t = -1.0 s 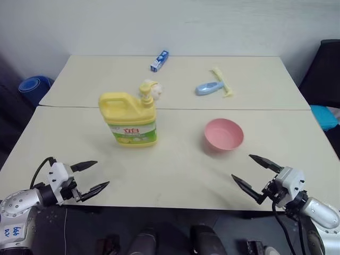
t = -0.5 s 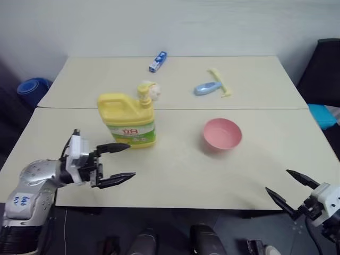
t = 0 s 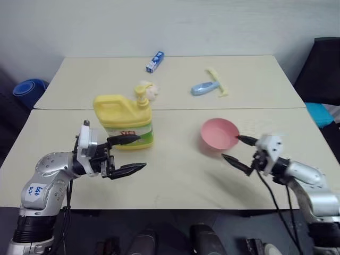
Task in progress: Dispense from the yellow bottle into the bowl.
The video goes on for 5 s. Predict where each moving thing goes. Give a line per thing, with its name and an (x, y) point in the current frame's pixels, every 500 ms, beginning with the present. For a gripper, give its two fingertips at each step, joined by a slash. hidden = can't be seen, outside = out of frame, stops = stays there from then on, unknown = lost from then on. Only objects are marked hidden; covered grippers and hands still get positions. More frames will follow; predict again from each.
pink bowl: (219, 135) (220, 135) (220, 130) (185, 99) (164, 89) (157, 84) (149, 78) (146, 79) (144, 81) (142, 83) (143, 88)
yellow pump bottle: (126, 120) (127, 120) (124, 119) (123, 119) (115, 120) (112, 120) (110, 121) (110, 121) (112, 122) (113, 122) (116, 123)
left gripper: (141, 138)/(147, 164) (142, 140)/(148, 165) (137, 136)/(142, 161) (148, 65)/(149, 67) (143, 60)/(144, 63) (134, 65)/(135, 67) (130, 74)/(130, 77) (129, 79)/(129, 82) (130, 84)/(130, 86) (130, 88)/(130, 91) (131, 93)/(131, 95)
right gripper: (235, 137)/(221, 154) (209, 139)/(201, 149) (209, 139)/(205, 142) (181, 113)/(178, 120) (161, 100)/(158, 108) (154, 95)/(152, 103) (147, 90)/(144, 99) (145, 91)/(142, 99) (143, 93)/(140, 101) (141, 95)/(138, 103) (142, 98)/(140, 107)

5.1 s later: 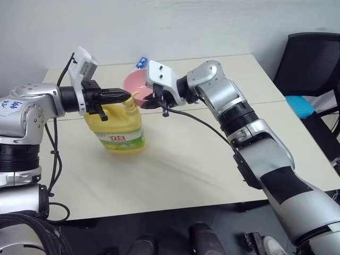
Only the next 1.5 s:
pink bowl: (144, 89) (157, 87) (208, 122) (231, 149)
yellow pump bottle: (117, 123) (118, 121) (121, 119) (126, 118)
left gripper: (131, 94)/(131, 96) (124, 74)/(124, 76) (109, 120)/(109, 122) (110, 156)/(115, 171)
right gripper: (143, 99)/(140, 107) (156, 98)/(152, 106) (204, 134)/(200, 140) (230, 151)/(225, 169)

